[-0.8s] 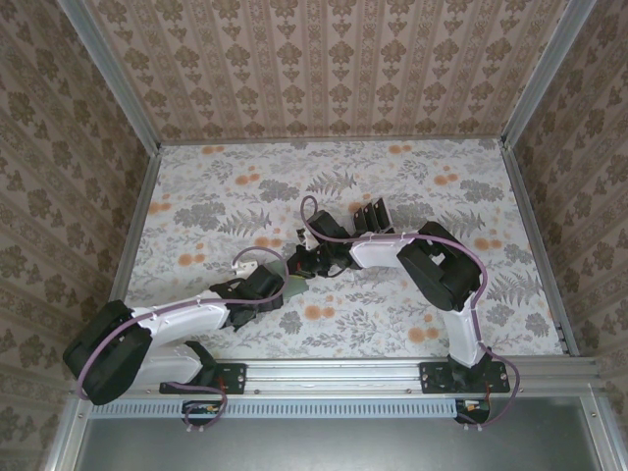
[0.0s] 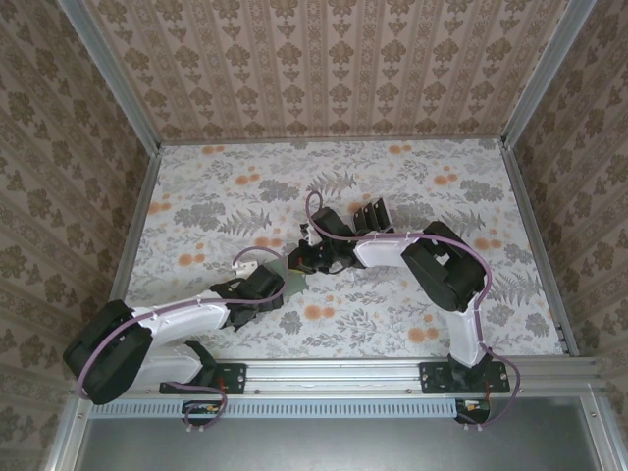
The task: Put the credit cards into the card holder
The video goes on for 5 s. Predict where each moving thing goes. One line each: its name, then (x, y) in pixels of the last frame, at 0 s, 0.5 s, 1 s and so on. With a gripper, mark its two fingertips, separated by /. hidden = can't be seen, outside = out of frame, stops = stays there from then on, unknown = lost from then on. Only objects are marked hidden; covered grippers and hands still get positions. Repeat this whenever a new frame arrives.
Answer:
robot's right gripper: (288, 267)/(288, 267) (287, 271)/(288, 271) (287, 272)/(288, 272) (289, 272)/(290, 272) (290, 274)/(290, 274) (290, 276)/(290, 276) (287, 275)/(288, 275) (283, 274)/(290, 275) (287, 274)/(295, 274) (295, 266)/(306, 264) (287, 270)/(297, 266)

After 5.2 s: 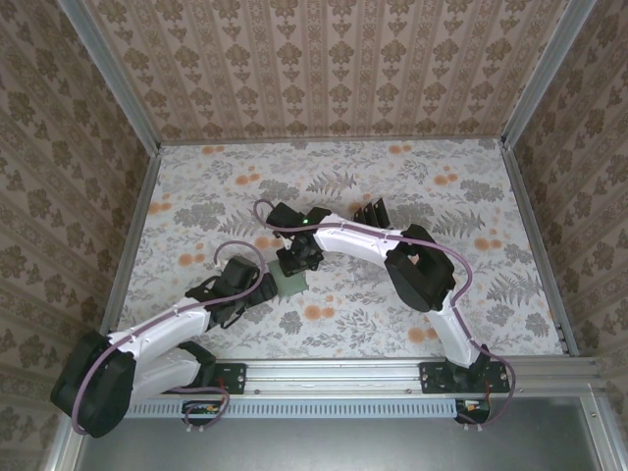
robot's left gripper: (238, 296)/(267, 285) (238, 296)/(267, 285) (238, 296)/(267, 285) (237, 296)/(267, 285) (237, 296)/(267, 285) (237, 296)/(267, 285) (237, 296)/(267, 285) (237, 296)/(267, 285) (224, 255)/(256, 243) (181, 225)/(217, 220) (181, 230)/(216, 226)
robot's right gripper: (290, 271)/(298, 268) (289, 267)/(296, 265) (291, 267)/(292, 266) (289, 269)/(290, 269) (288, 271)/(288, 271) (287, 272)/(287, 272) (289, 273)/(289, 273) (288, 272)/(290, 272) (264, 222)/(293, 221) (390, 198)/(423, 205) (431, 229)/(467, 233)

